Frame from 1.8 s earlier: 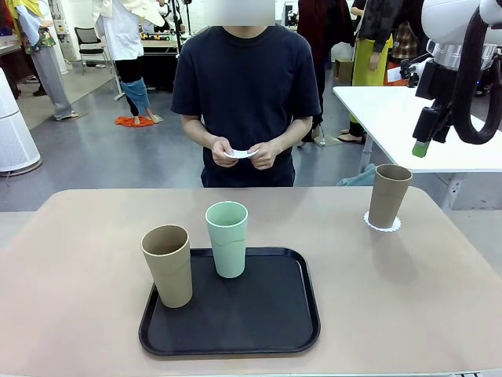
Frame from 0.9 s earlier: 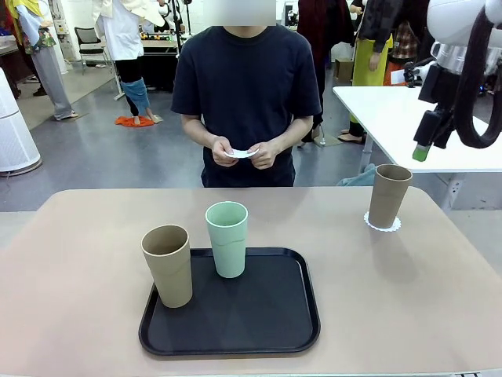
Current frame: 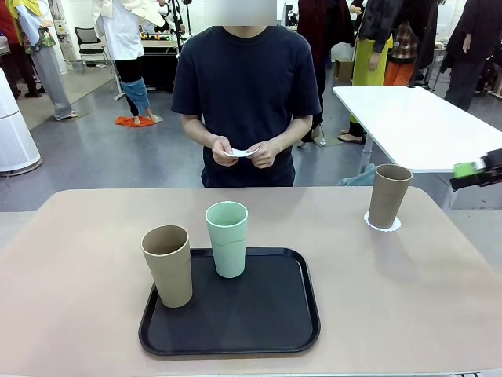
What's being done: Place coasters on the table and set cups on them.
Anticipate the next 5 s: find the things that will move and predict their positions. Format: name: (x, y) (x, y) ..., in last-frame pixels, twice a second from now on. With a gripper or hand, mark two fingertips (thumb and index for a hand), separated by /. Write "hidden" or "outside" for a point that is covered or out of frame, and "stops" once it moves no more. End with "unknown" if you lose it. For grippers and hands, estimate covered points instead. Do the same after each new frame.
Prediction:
white paper coaster: (241, 153) (241, 152) (241, 153) (241, 154) (241, 187) (238, 213) (235, 223) stops
white paper coaster: (239, 153) (239, 152) (238, 153) (237, 153) (238, 146) (234, 144) (227, 147) (220, 149) (216, 151) (223, 150) (232, 148)
hand on the left: (231, 152)/(238, 159) (230, 152)/(238, 159) (228, 152)/(237, 159) (228, 152)/(235, 160) (230, 145)/(236, 150) (226, 141)/(232, 146) (218, 143)/(224, 148) (212, 147)/(218, 151) (208, 149)/(215, 153) (215, 148)/(221, 153) (225, 146)/(231, 152)
hand on the right: (247, 151)/(248, 157) (248, 150)/(247, 156) (251, 151)/(249, 158) (255, 152)/(250, 158) (254, 185)/(254, 190) (251, 208)/(254, 212) (245, 187)/(244, 194) (237, 147)/(230, 159) (229, 151)/(224, 158) (233, 151)/(228, 157) (242, 148)/(237, 154)
robot's right gripper: (452, 185)/(455, 173) outside outside stops

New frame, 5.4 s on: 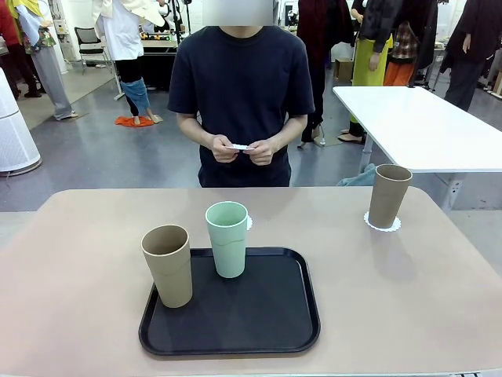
robot's right gripper: outside (413, 166)/(422, 162) (359, 188)/(368, 208) (357, 192)/(367, 213) (344, 179)/(351, 196) (334, 161)/(331, 173) (320, 193)/(320, 213) (321, 201)/(322, 222) (313, 208)/(316, 234) (291, 238)/(295, 266) (276, 229)/(278, 256)

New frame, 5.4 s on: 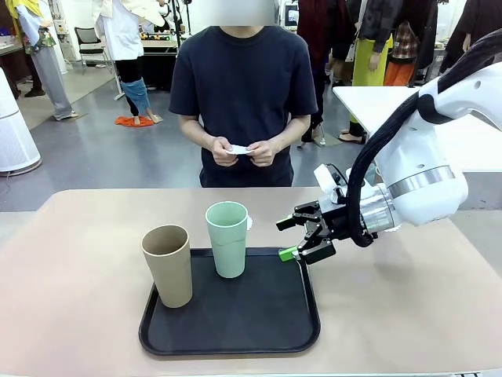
robot's right gripper: (277, 229)/(279, 256) (276, 233)/(279, 260) (272, 237)/(278, 264) (269, 233)/(275, 259) (262, 230)/(264, 254) (253, 233)/(255, 257) (245, 237)/(247, 261) (239, 238)/(241, 262) (232, 240)/(235, 263) (224, 241)/(227, 264) (214, 252)/(214, 255)

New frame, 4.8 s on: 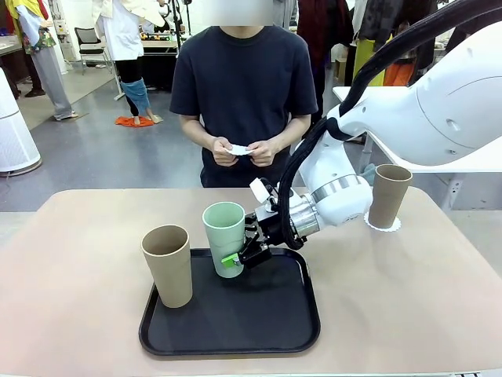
mint green cup: (225, 239) (224, 240) (223, 218) (203, 157) (216, 172) (224, 169) (225, 168) (225, 168) (231, 162) (234, 168) (235, 181)
robot's right gripper: (216, 245)/(218, 260) (216, 243)/(219, 262) (214, 220)/(215, 240) (197, 163)/(195, 184) (209, 176)/(207, 195) (217, 173)/(215, 189) (221, 172)/(218, 188) (221, 171)/(218, 187) (226, 162)/(223, 176) (227, 172)/(225, 185) (229, 184)/(228, 197)

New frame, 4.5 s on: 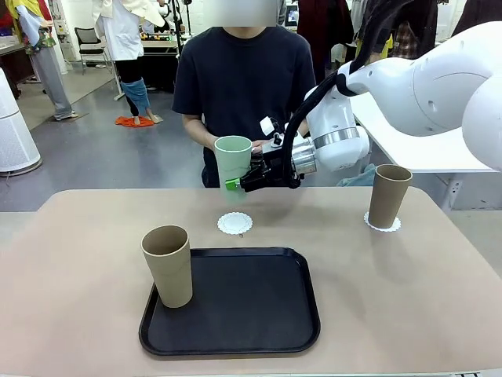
mint green cup: (234, 168) (235, 181) (233, 188) (232, 191) (232, 193) (232, 196) stops
robot's right gripper: (227, 172)/(225, 185) (229, 184)/(228, 197) (227, 192)/(226, 205) (226, 198)/(225, 212) (225, 198)/(225, 211) (226, 197)/(226, 211) (227, 199)/(227, 213) (227, 198)/(228, 213) (229, 202)/(231, 219) (232, 203)/(235, 220) (238, 200)/(240, 217)

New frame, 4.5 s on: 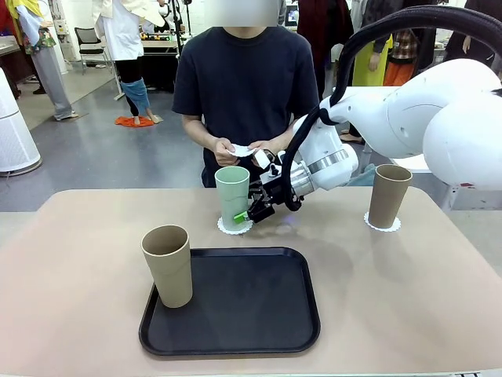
robot's right gripper: (232, 203)/(235, 220) (238, 200)/(240, 217) (243, 198)/(245, 215) (260, 191)/(262, 208) (304, 156)/(301, 177) (371, 133)/(353, 156) (436, 120)/(405, 143) (445, 177)/(419, 196) (445, 164)/(418, 184) stops

